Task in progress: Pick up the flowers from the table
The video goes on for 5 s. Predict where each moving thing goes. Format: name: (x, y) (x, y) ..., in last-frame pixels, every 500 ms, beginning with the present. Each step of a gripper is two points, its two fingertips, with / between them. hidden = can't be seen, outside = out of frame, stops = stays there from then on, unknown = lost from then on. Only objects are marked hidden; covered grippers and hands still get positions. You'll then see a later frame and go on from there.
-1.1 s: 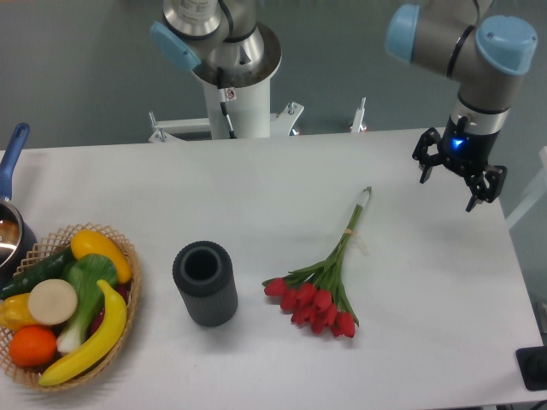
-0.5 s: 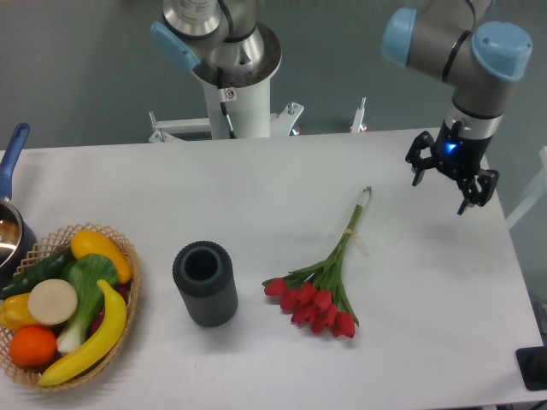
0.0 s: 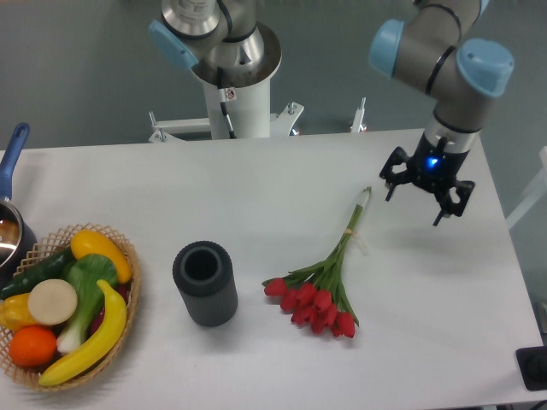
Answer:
bunch of red tulips: (323, 278) (323, 278) (323, 278) (323, 278) (323, 278) (323, 278) (323, 277) (324, 276) (330, 268) (345, 251) (339, 241)
gripper: (435, 220)/(391, 198) (398, 241)/(356, 218) (369, 251)/(331, 227) (361, 260)/(323, 237) (353, 268)/(316, 245) (351, 270)/(319, 251) (345, 268)/(323, 255) (342, 265)/(327, 256) (346, 259)/(333, 252) (372, 231)/(355, 225) (366, 226)/(344, 219)

